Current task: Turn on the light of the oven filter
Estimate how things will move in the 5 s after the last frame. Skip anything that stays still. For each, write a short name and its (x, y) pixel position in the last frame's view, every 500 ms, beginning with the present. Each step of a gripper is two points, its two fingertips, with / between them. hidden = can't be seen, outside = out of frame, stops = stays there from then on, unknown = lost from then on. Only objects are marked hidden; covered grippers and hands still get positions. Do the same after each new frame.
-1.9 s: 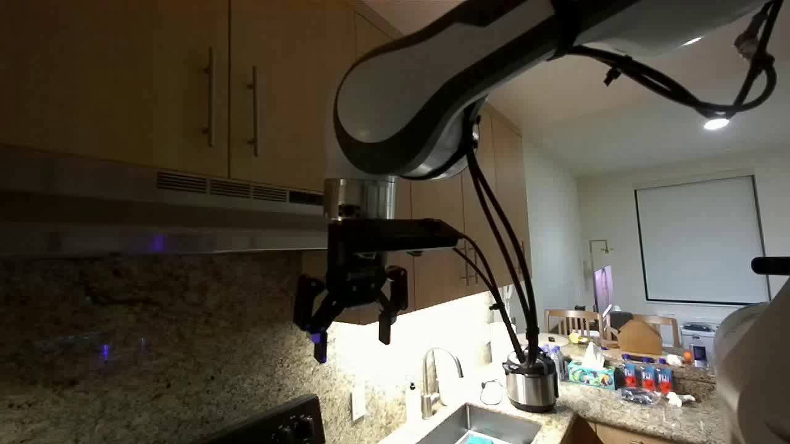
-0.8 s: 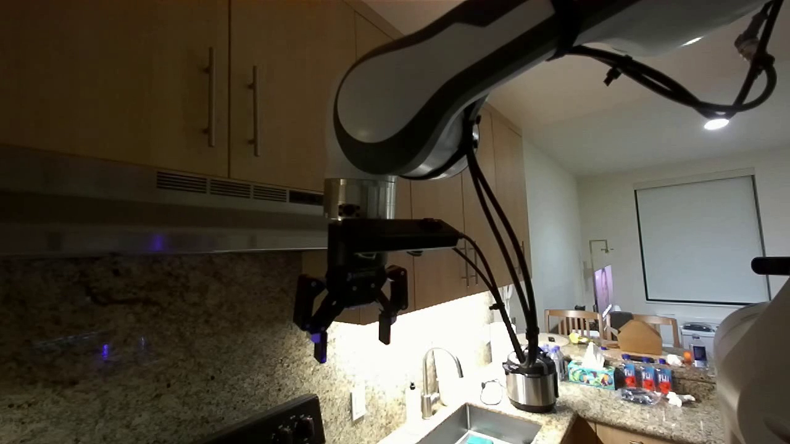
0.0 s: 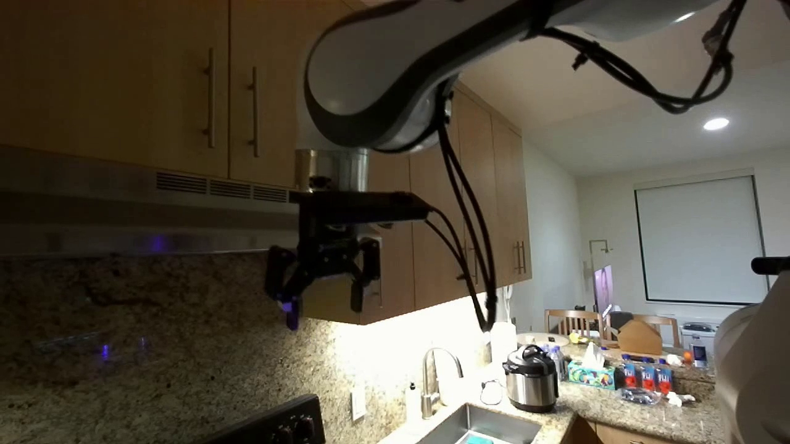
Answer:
gripper: (355, 310)/(296, 326) (284, 241)/(221, 250) (247, 215)/(179, 220) (248, 216)/(181, 220) (268, 199)/(205, 202) (303, 193)/(248, 194) (338, 200)/(290, 201) (338, 200)/(290, 201) (320, 196)/(274, 191) (338, 189)/(298, 186) (340, 188)/(304, 183)

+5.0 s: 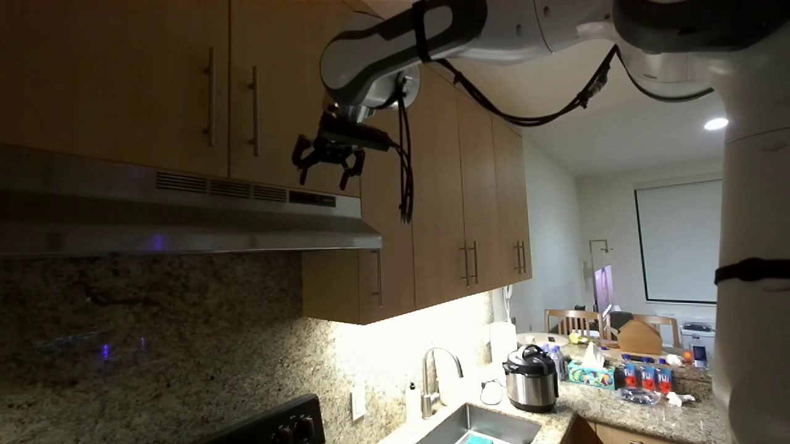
gripper: (340, 188)/(304, 183) (325, 201)/(290, 195) (325, 208)/(291, 203) (325, 195)/(294, 189) (325, 199)/(294, 193) (319, 200)/(289, 195) (318, 200)/(288, 194) (317, 201)/(287, 195) (316, 201)/(285, 196) (310, 201)/(279, 195) (309, 200)/(277, 194)

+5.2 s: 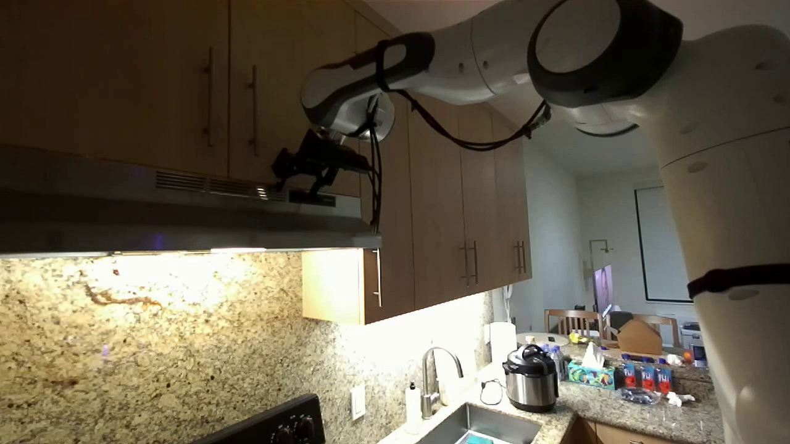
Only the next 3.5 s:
gripper: (311, 195)/(279, 190) (320, 182)/(284, 177) (325, 201)/(283, 198) (333, 233)/(287, 238) (335, 278)/(286, 288) (361, 291)/(314, 300) (422, 285)/(390, 293) (422, 285)/(391, 293)

